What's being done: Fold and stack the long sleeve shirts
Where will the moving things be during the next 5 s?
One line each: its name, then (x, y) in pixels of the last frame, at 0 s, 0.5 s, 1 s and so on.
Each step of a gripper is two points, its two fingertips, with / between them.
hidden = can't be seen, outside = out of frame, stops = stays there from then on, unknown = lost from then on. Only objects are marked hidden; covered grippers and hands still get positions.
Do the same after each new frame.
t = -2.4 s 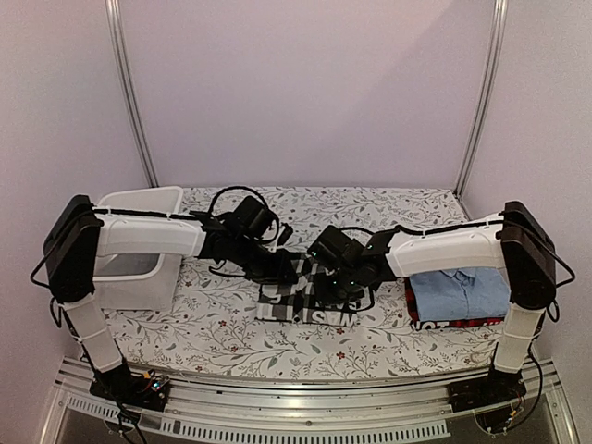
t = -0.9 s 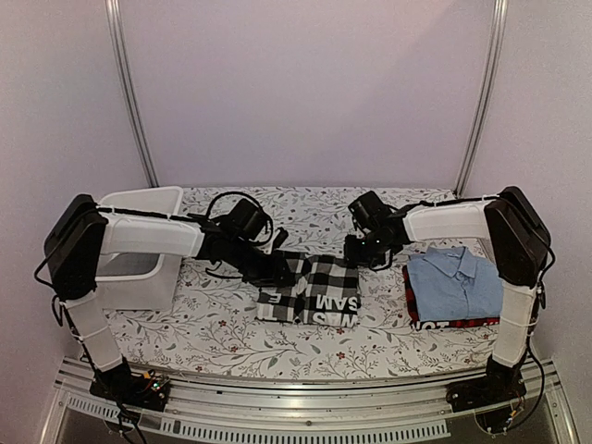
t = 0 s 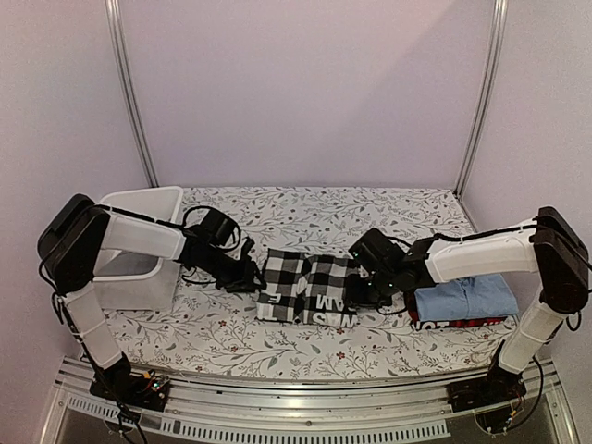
black and white plaid shirt: (308, 288) (308, 288) (308, 288) (294, 288) (278, 283) (262, 268) (243, 250) (241, 250) (281, 273) (299, 285) (302, 288)
robot's left gripper: (255, 289)/(265, 286) (259, 290)/(269, 287) (269, 290)/(269, 290) (256, 287)/(256, 287) (234, 276)/(235, 276) (235, 243)/(235, 243) (239, 218)/(239, 218) (240, 221)/(240, 221) (295, 252)/(297, 252) (328, 263)/(349, 264) (252, 263)/(271, 261)
robot's right gripper: (345, 301)/(354, 301) (352, 291)/(365, 294) (354, 297)/(365, 299) (345, 298)/(356, 300) (318, 285)/(326, 286) (296, 292)/(301, 293) (253, 281)/(258, 283) (263, 278)/(275, 281) (328, 219)/(344, 224) (370, 245)/(388, 250) (348, 281)/(368, 286)

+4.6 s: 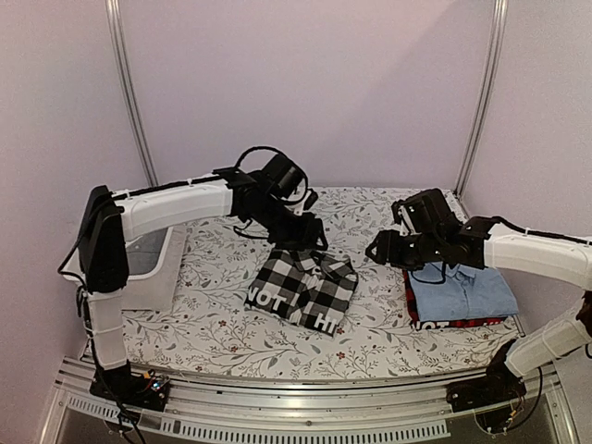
black and white plaid shirt: (302, 288) (302, 288) (300, 287) (297, 287) (281, 289) (267, 291) stops
light blue collared shirt: (460, 286) (460, 286) (460, 286) (460, 286) (460, 286) (460, 286) (460, 286) (460, 286) (460, 286) (442, 286) (419, 287)
red and black plaid shirt: (453, 295) (453, 295) (453, 295) (453, 295) (453, 295) (453, 295) (453, 295) (453, 295) (453, 295) (436, 295) (412, 295)
robot's left gripper: (307, 250)/(328, 249) (252, 267)/(270, 265) (257, 275)/(270, 273) (267, 286)/(268, 286) (236, 296)/(236, 296) (215, 295)/(231, 293) (213, 265)/(241, 263) (220, 244)/(251, 244) (220, 242)/(250, 243) (218, 241)/(249, 242) (214, 241)/(245, 242)
robot's right gripper: (366, 253)/(385, 258) (347, 286)/(367, 291) (342, 294)/(358, 299) (329, 287)/(341, 290) (307, 284)/(321, 287) (317, 280)/(338, 283) (359, 281)/(383, 283) (389, 294)/(410, 296) (400, 298)/(416, 300) (408, 302)/(408, 302) (370, 291)/(370, 291)

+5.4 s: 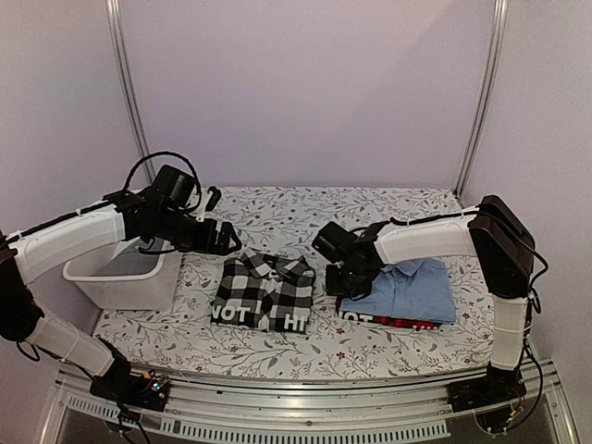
black and white plaid shirt: (264, 291) (264, 291) (264, 291) (264, 291) (264, 291) (264, 291) (264, 291) (273, 284) (281, 278) stops
robot's left gripper: (209, 245)/(240, 246) (209, 247)/(240, 248) (206, 251)/(237, 251) (204, 255)/(235, 255) (204, 255)/(235, 255) (203, 255)/(235, 255) (203, 257)/(234, 257) (212, 269)/(241, 265) (220, 285)/(242, 280) (234, 281)/(247, 279) (245, 279)/(246, 278)
robot's right gripper: (340, 292)/(340, 292) (325, 294)/(328, 294) (297, 289)/(320, 290) (298, 288)/(320, 291) (288, 277)/(309, 281) (303, 294)/(317, 296) (299, 295)/(310, 297) (316, 284)/(317, 284) (319, 283)/(319, 283) (316, 283)/(317, 283) (310, 273)/(310, 273)

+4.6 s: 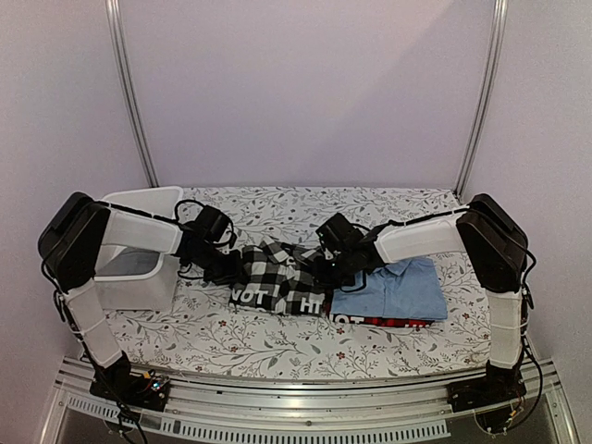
black and white plaid shirt: (279, 278) (278, 275) (285, 245) (341, 253) (381, 272) (386, 282) stops
robot's left gripper: (239, 281)/(247, 279) (244, 275)/(244, 275) (251, 239)/(251, 238) (311, 243)/(312, 243) (351, 265)/(352, 265) (343, 284)/(346, 284) (334, 279)/(343, 278) (310, 266)/(326, 264) (283, 245)/(312, 242) (228, 224)/(259, 217) (218, 224)/(249, 216)
robot's right gripper: (316, 283)/(316, 283) (307, 267)/(308, 267) (312, 237)/(312, 237) (371, 244)/(371, 244) (422, 262)/(422, 262) (425, 265)/(444, 270) (384, 266)/(396, 268) (375, 287)/(393, 289) (331, 320)/(363, 319) (271, 290)/(311, 291) (284, 292)/(319, 294)

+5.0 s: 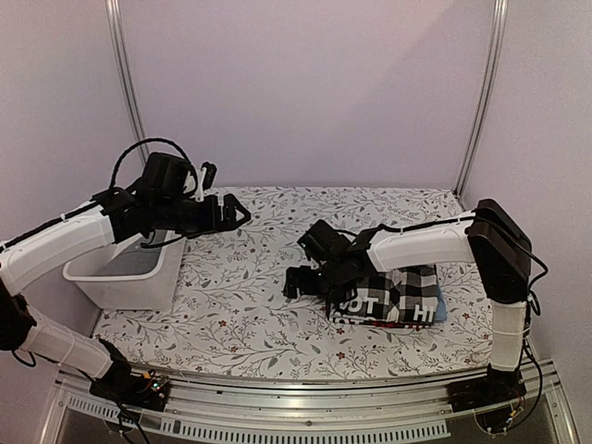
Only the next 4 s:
black and white plaid shirt: (385, 284) (410, 280) (436, 276) (452, 275) (460, 276) stops
light blue collared shirt: (388, 286) (413, 283) (438, 279) (451, 279) stops
red and black plaid shirt: (380, 294) (406, 290) (431, 286) (446, 285) (451, 286) stops
robot's left gripper: (219, 224)/(249, 217) (222, 227)/(252, 220) (222, 228)/(253, 221) (224, 230)/(255, 223) (225, 231)/(255, 224) (223, 228)/(253, 223) (211, 212)/(242, 208) (208, 209)/(240, 205) (207, 208)/(238, 204)
robot's right gripper: (285, 292)/(320, 295) (305, 290)/(338, 295) (349, 276)/(379, 283) (369, 281)/(398, 288) (373, 283)/(403, 290) (343, 235)/(376, 240) (371, 188)/(403, 197) (385, 188)/(417, 197) (385, 188)/(417, 197)

